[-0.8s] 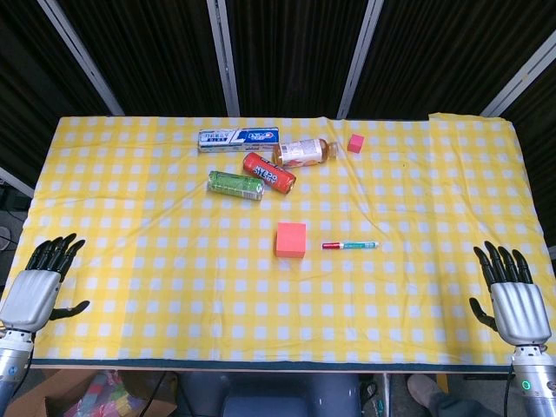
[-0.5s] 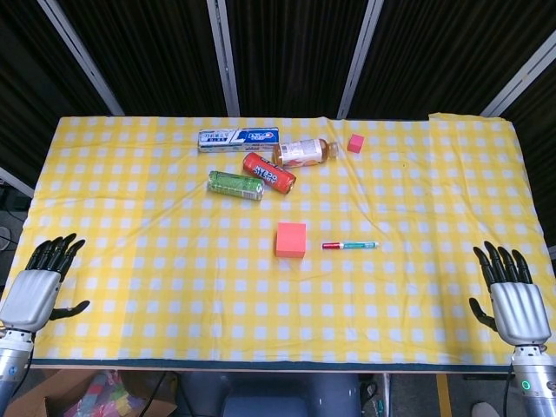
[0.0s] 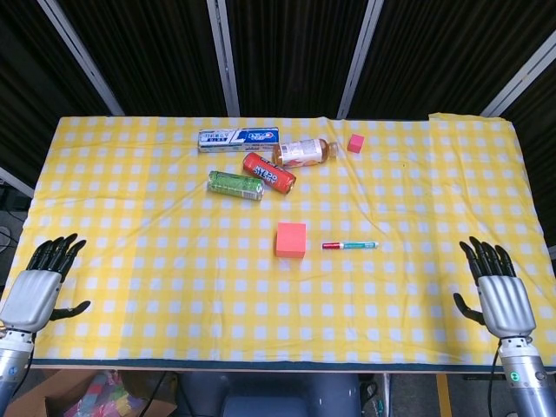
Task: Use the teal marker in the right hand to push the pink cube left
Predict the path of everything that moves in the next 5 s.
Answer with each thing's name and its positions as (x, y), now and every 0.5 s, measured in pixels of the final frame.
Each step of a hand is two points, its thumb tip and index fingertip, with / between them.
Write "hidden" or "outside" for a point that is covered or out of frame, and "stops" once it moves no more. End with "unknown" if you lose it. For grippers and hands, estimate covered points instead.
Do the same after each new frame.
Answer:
large pink cube: (291, 240) (291, 240) (291, 240) (291, 240) (291, 240) (291, 240) (291, 240) (291, 240) (291, 240) (275, 243) (263, 246)
teal marker with red cap: (350, 246) (350, 246) (350, 246) (350, 246) (350, 246) (349, 247) (347, 243) (353, 235) (338, 239) (317, 244) (313, 247)
right robot hand: (455, 294)/(460, 242) (408, 271)/(407, 222) (385, 257)/(382, 218) (364, 245)/(360, 216) (355, 247)/(352, 227) (349, 249)/(349, 238) (346, 247)/(347, 239) (354, 240)/(355, 231) (339, 243)/(340, 235) (318, 247)/(318, 239) (313, 251)/(313, 243)

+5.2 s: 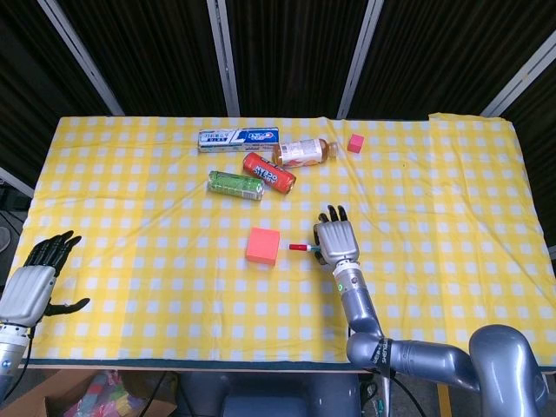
large pink cube: (262, 246) (258, 246) (242, 244) (241, 244) (241, 244) (227, 242) (218, 239) stops
teal marker with red cap: (317, 248) (304, 252) (285, 251) (296, 251) (292, 250) (266, 251) (255, 248) (273, 246) (320, 242) (355, 239) (364, 237)
right robot hand: (317, 252)/(317, 244) (304, 255)/(303, 247) (286, 255)/(284, 246) (296, 255)/(295, 247) (292, 254)/(291, 246) (266, 255)/(264, 247) (256, 252)/(254, 244) (274, 250)/(272, 242) (321, 246)/(319, 237) (357, 244)/(355, 229) (369, 245)/(364, 215)

